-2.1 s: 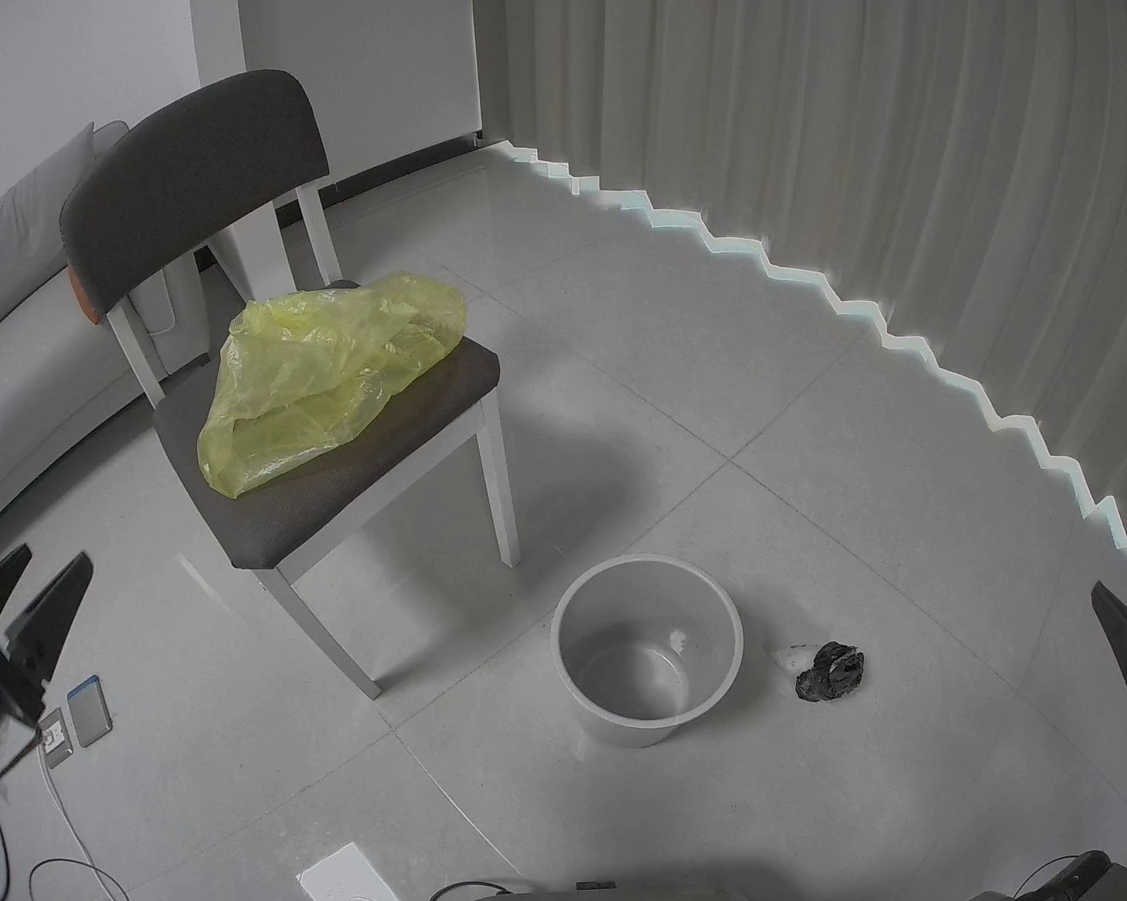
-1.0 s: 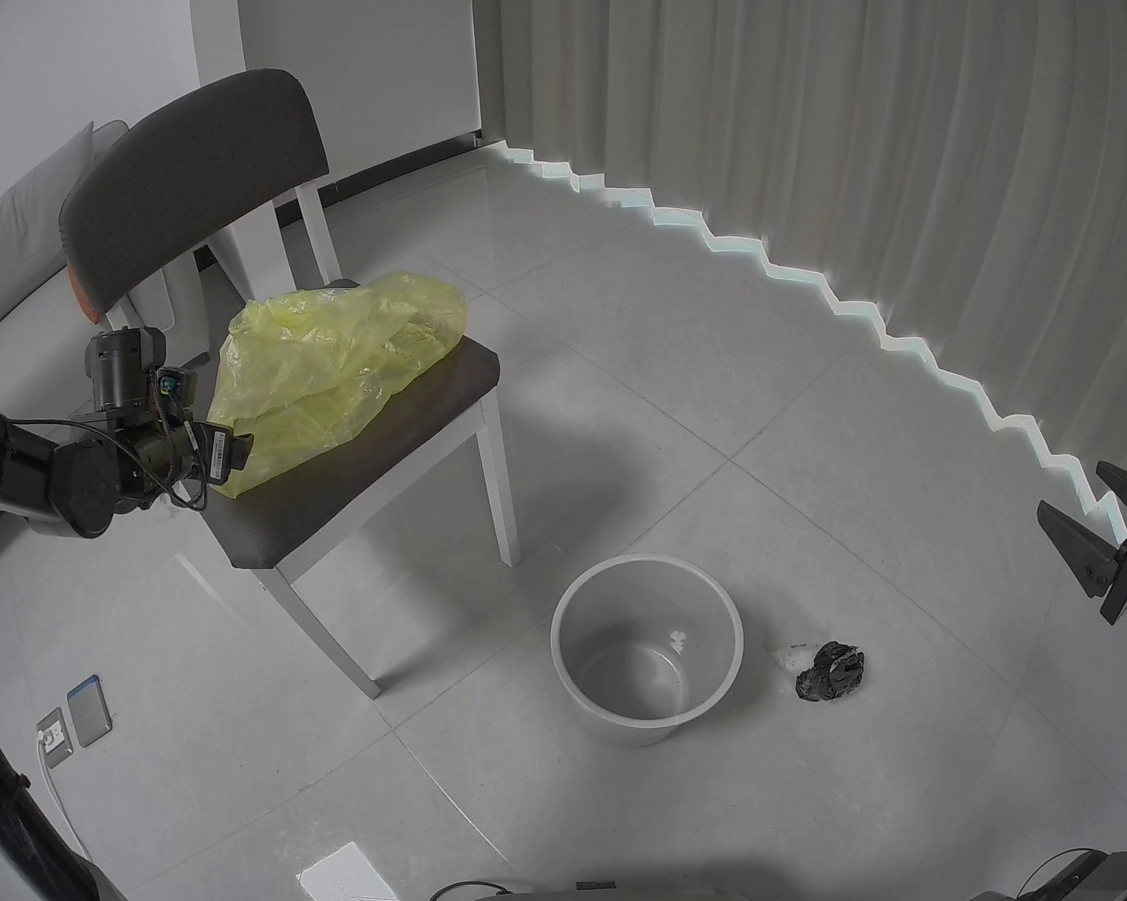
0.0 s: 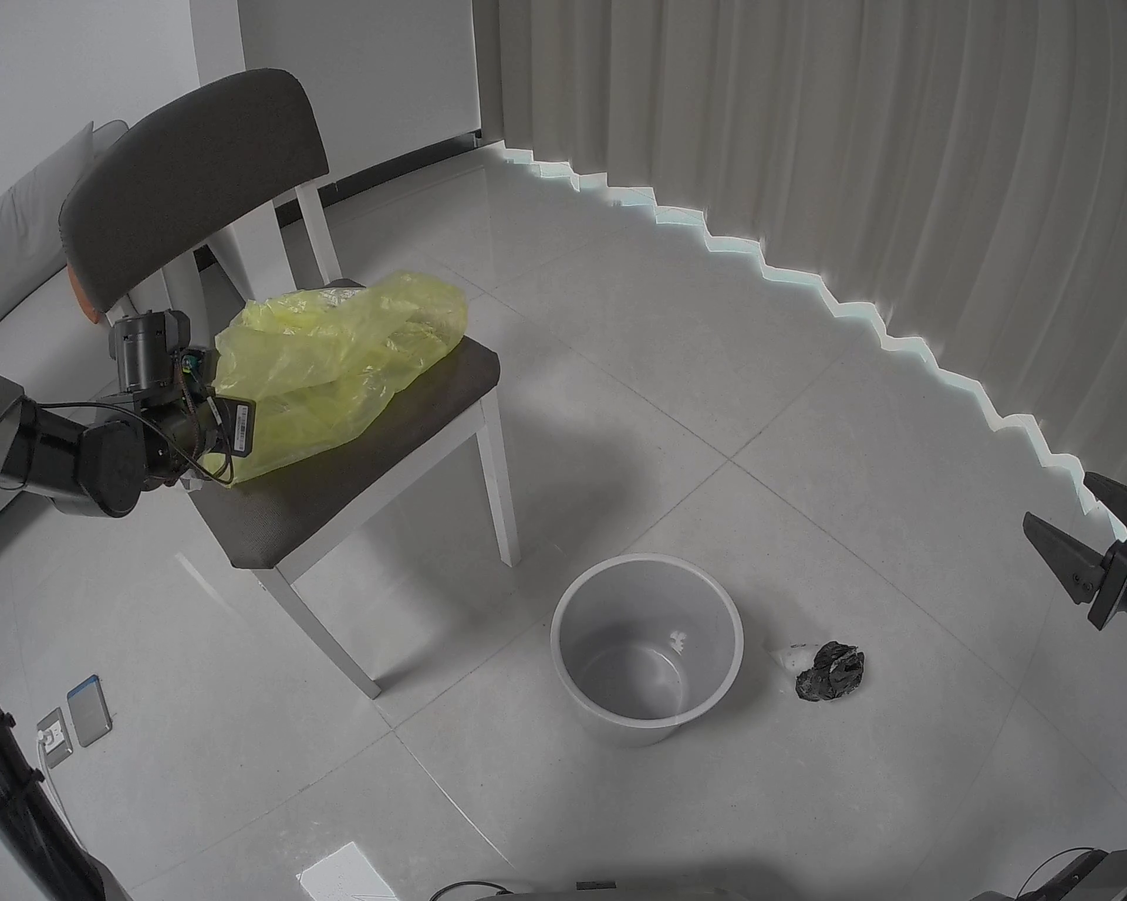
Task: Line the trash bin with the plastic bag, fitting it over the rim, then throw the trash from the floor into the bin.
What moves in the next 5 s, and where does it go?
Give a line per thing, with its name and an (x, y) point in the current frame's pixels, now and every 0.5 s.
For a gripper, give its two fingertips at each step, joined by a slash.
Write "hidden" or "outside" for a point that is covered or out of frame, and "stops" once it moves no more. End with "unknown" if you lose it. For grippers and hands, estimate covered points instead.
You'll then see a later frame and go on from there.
yellow plastic bag: (326, 370) (398, 395) (473, 425) (570, 424) (625, 445) (597, 467) (575, 454) (565, 453) (613, 481) (616, 491) (579, 491)
robot's left gripper: (233, 409)/(237, 410) (342, 297)/(347, 299) (428, 267)/(433, 272) (523, 289)/(528, 295) (573, 307)/(579, 316) (556, 276)/(562, 284) (554, 256)/(561, 264) (572, 245)/(579, 253) (570, 268)/(577, 277) (566, 273)/(573, 282) (522, 244)/(528, 251)
robot's right gripper: (1029, 517)/(1086, 481) (1022, 515)/(1076, 477) (1005, 390)/(1050, 376) (905, 338)/(958, 349) (823, 372)/(882, 385) (835, 474)/(893, 474) (811, 542)/(870, 526) (765, 573)/(824, 552) (821, 498)/(874, 492) (810, 491)/(862, 490) (835, 601)/(880, 572)

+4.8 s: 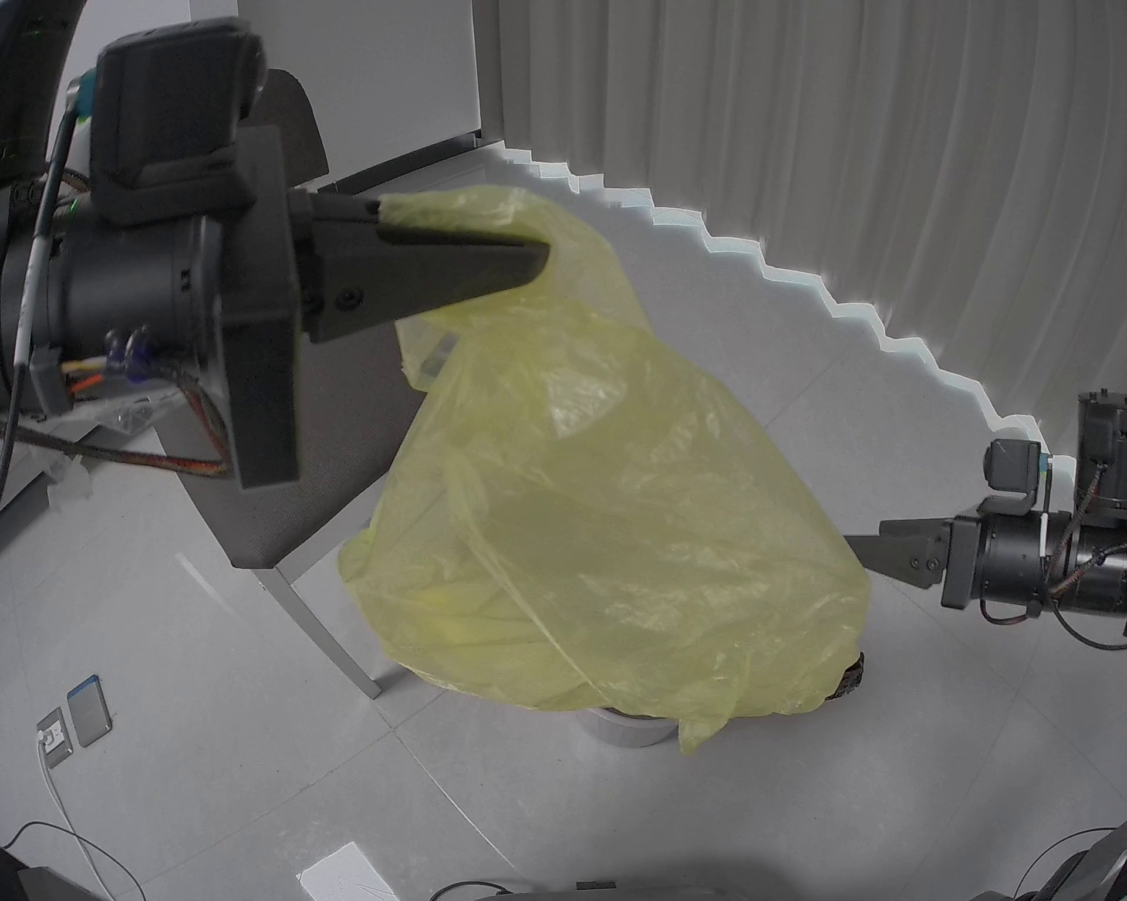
yellow plastic bag: (593, 496) (557, 482) (572, 466) (569, 479) (589, 483) (622, 512) (665, 569) (687, 604) (687, 627) (676, 643) (671, 654)
robot's left gripper: (539, 265)/(545, 273) (507, 226)/(513, 234) (496, 218)/(502, 226) (494, 213)/(500, 220) (509, 242)/(515, 249) (489, 278)/(496, 280) (559, 443)/(566, 444) (584, 494)/(590, 495) (582, 544)/(587, 544) (564, 604)/(569, 605) (528, 610)/(532, 610)
robot's right gripper: (834, 544)/(882, 532) (827, 649)/(869, 604) (818, 612)/(867, 586) (737, 637)/(798, 610) (776, 630)/(778, 629) (803, 623)/(806, 623) (806, 630)/(809, 630) (805, 630)/(808, 629) (781, 632)/(783, 632) (761, 656)/(764, 656) (747, 648)/(750, 648)

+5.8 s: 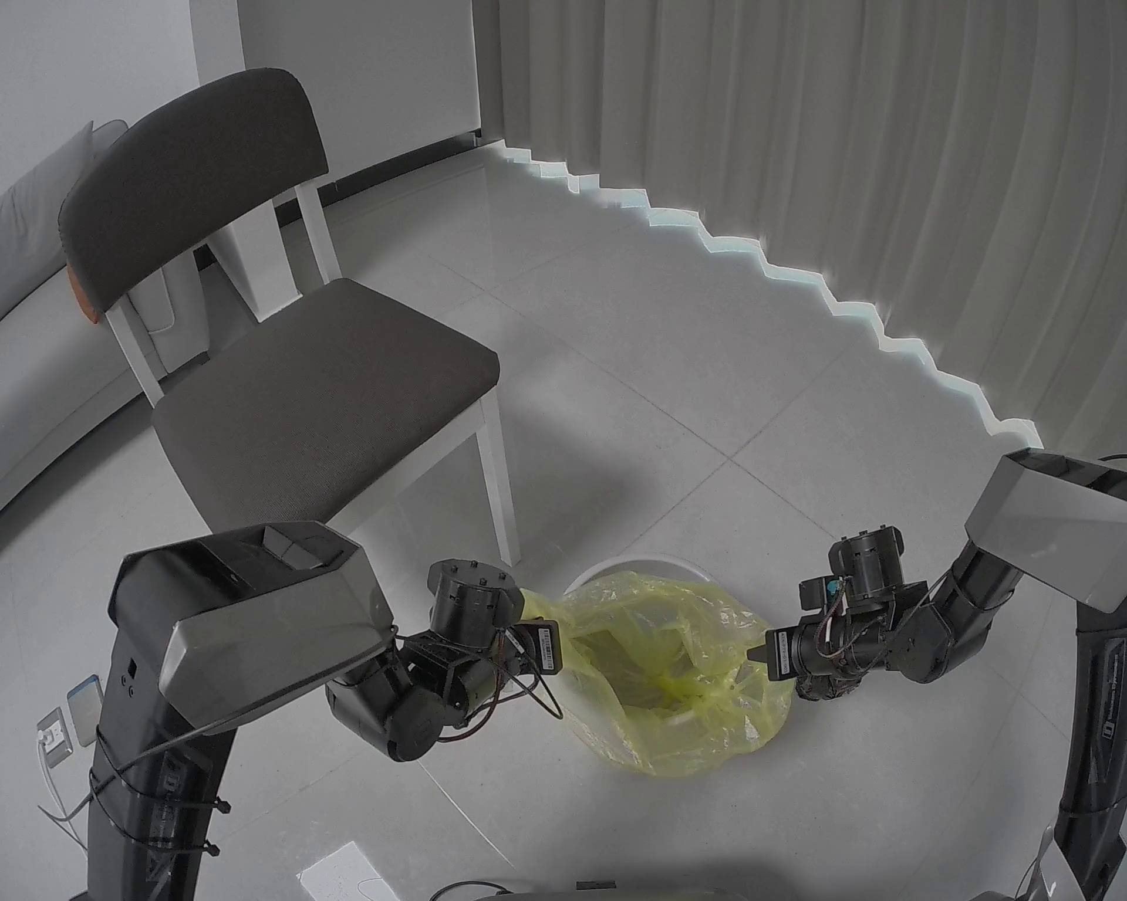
yellow plastic bag: (664, 670) (658, 670) (652, 669) (651, 665) (652, 658) (653, 651) (651, 649) (648, 646) (645, 646) (641, 653) (636, 660)
robot's left gripper: (537, 626)/(541, 626) (546, 618)/(557, 618) (509, 620)/(591, 624) (505, 623)/(589, 628) (488, 645)/(573, 653) (489, 645)/(574, 654) (487, 652)/(566, 662) (494, 636)/(572, 645) (486, 601)/(563, 605) (487, 619)/(563, 624) (483, 599)/(564, 604)
robot's right gripper: (751, 654)/(758, 653) (730, 613)/(792, 601) (694, 595)/(756, 579) (695, 619)/(731, 606) (754, 618)/(756, 617) (766, 605)/(768, 604) (753, 630)/(755, 629) (749, 621)/(752, 620) (749, 581)/(752, 580) (742, 616)/(745, 616) (737, 601)/(795, 588)

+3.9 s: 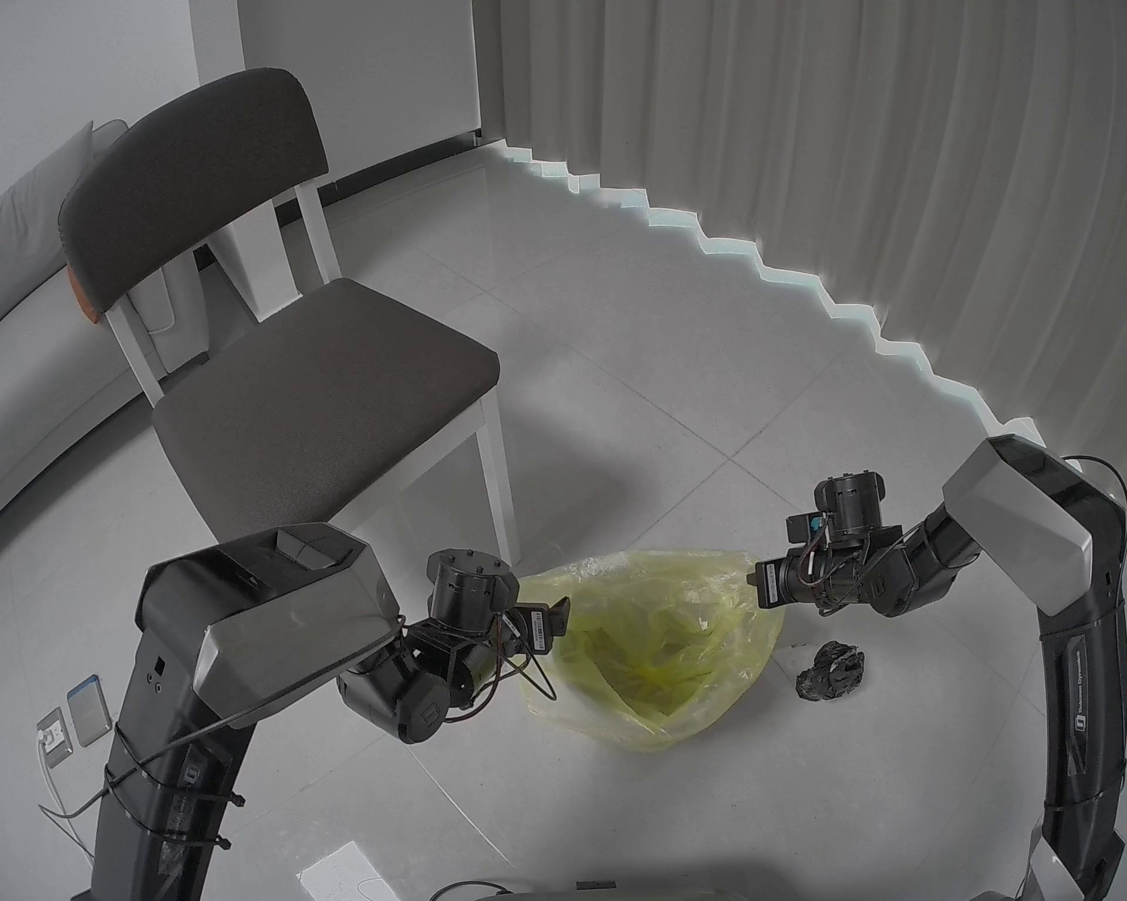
yellow plastic bag: (646, 644) (641, 651) (637, 659) (634, 663) (634, 663) (634, 662) (633, 656) (632, 645) stops
robot's left gripper: (488, 604)/(566, 608) (487, 618)/(564, 623) (481, 605)/(561, 609) (491, 590)/(573, 595) (482, 578)/(569, 584) (481, 574)/(569, 580) (480, 575)/(567, 581) (478, 577)/(565, 583) (476, 580)/(563, 585) stops
robot's right gripper: (749, 580)/(752, 579) (741, 611)/(744, 611) (733, 616)/(791, 602) (693, 567)/(754, 549) (656, 589)/(714, 559) (657, 594)/(682, 579) (681, 556)/(684, 554) (684, 511)/(687, 509) (679, 512)/(682, 511) (652, 540)/(702, 518) (687, 566)/(746, 540)

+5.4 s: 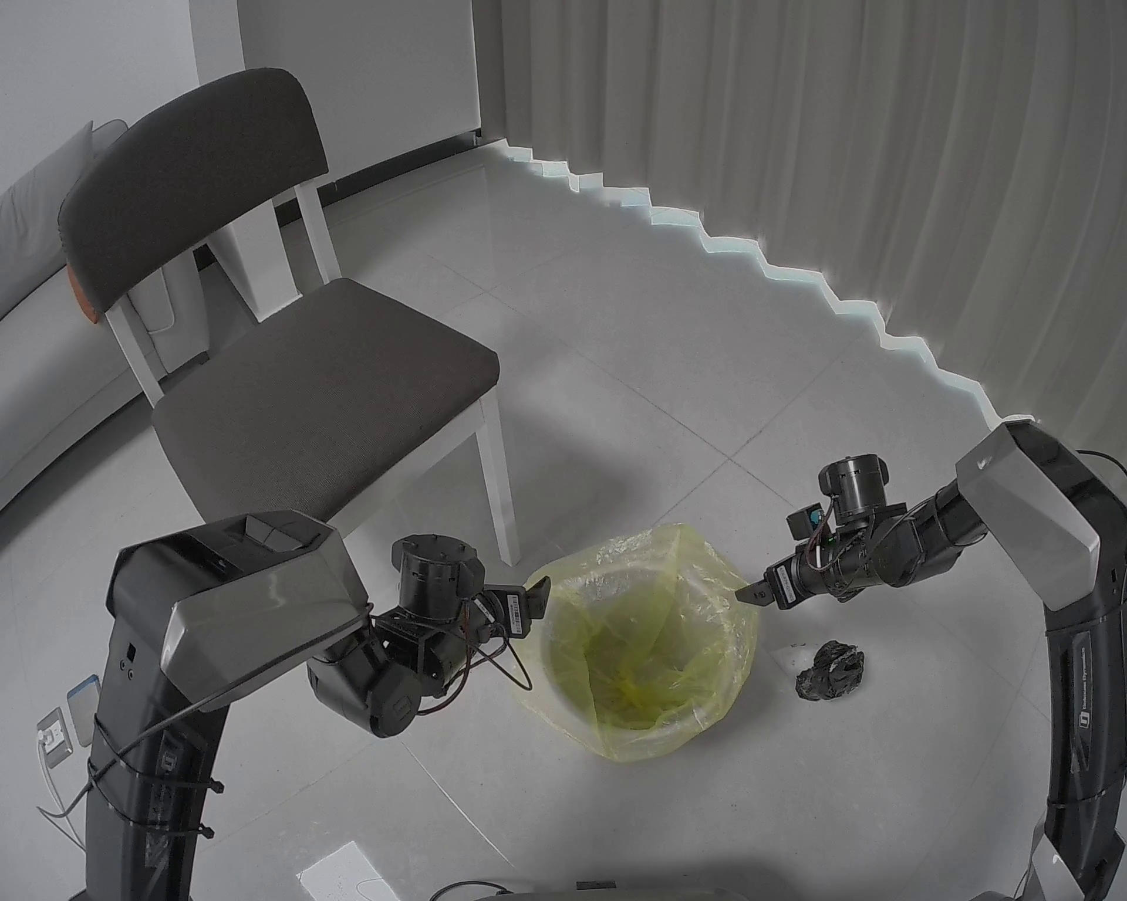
yellow plastic bag: (641, 644) (632, 649) (630, 660) (633, 661) (634, 662) (632, 653) (629, 632) (627, 616) stops
crumpled black and white trash: (822, 669) (822, 669) (822, 669) (822, 669) (822, 669) (821, 662) (819, 644) (815, 630) (815, 630) (815, 631) (809, 619)
robot's left gripper: (469, 583)/(547, 588) (474, 582)/(549, 589) (474, 590)/(546, 597) (469, 595)/(539, 601) (445, 593)/(518, 598) (429, 586)/(506, 593) (428, 555)/(510, 563) (437, 536)/(520, 545) (448, 533)/(532, 542) stops
robot's right gripper: (738, 595)/(794, 566) (733, 612)/(789, 584) (727, 624)/(782, 595) (726, 626)/(781, 597) (749, 610)/(805, 583) (798, 615)/(854, 591) (811, 615)/(865, 593) (811, 570)/(864, 550) (802, 598)/(853, 578) (803, 618)/(853, 597) (830, 600)/(832, 599)

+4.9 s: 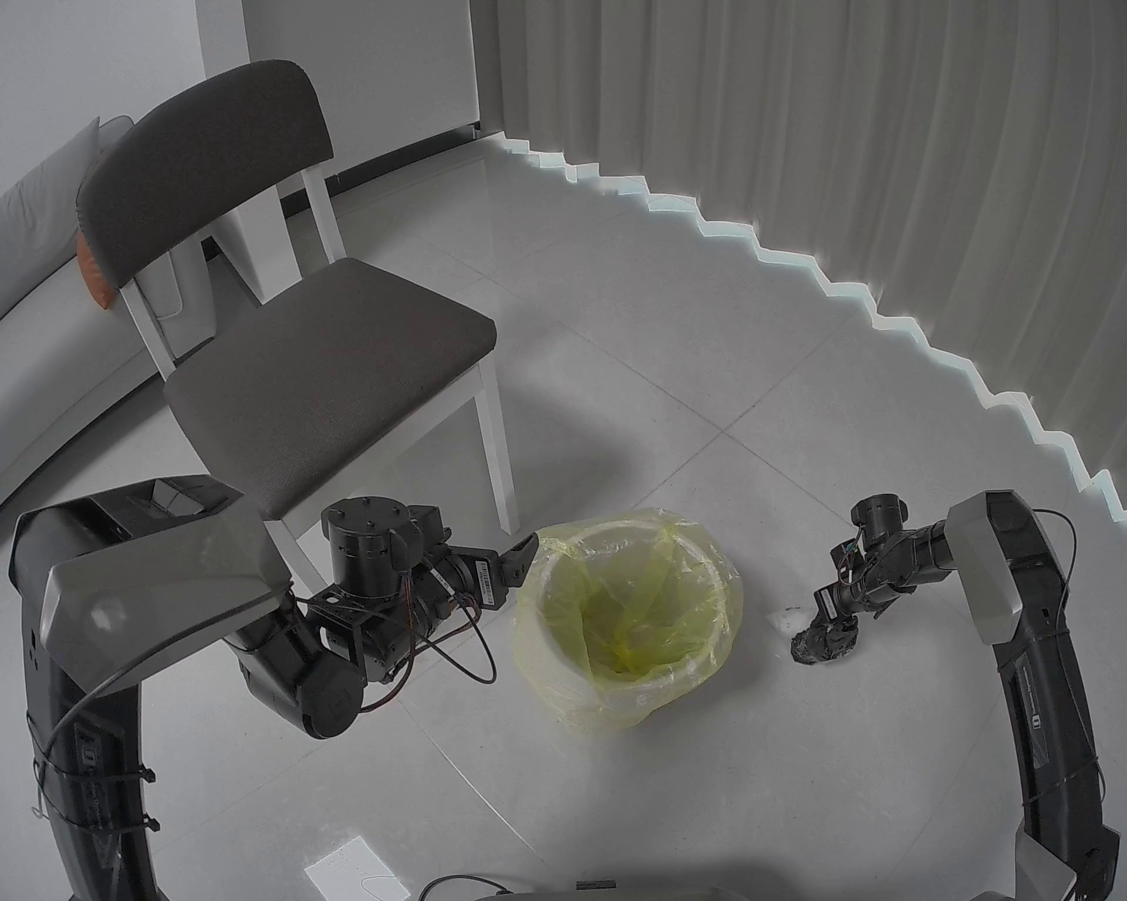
crumpled black and white trash: (815, 632) (783, 567) (748, 525) (702, 572) (656, 618) (637, 642) stops
robot's left gripper: (452, 537)/(535, 546) (450, 533)/(533, 542) (442, 531)/(525, 539) (430, 536)/(513, 545) (420, 541)/(503, 550) (420, 540)/(503, 548) (422, 539)/(507, 556) (342, 485)/(434, 505) (181, 484)/(268, 498) (77, 617)/(152, 654) (64, 730)/(143, 784)
robot's right gripper: (827, 608)/(830, 606) (834, 527)/(837, 526) (735, 473)/(738, 471) (632, 524)/(635, 521) (631, 562)/(634, 559) (615, 578)/(678, 536) (658, 547)/(723, 509) (711, 476)/(785, 437) (943, 383)/(1016, 357) outside (1090, 755)/outside

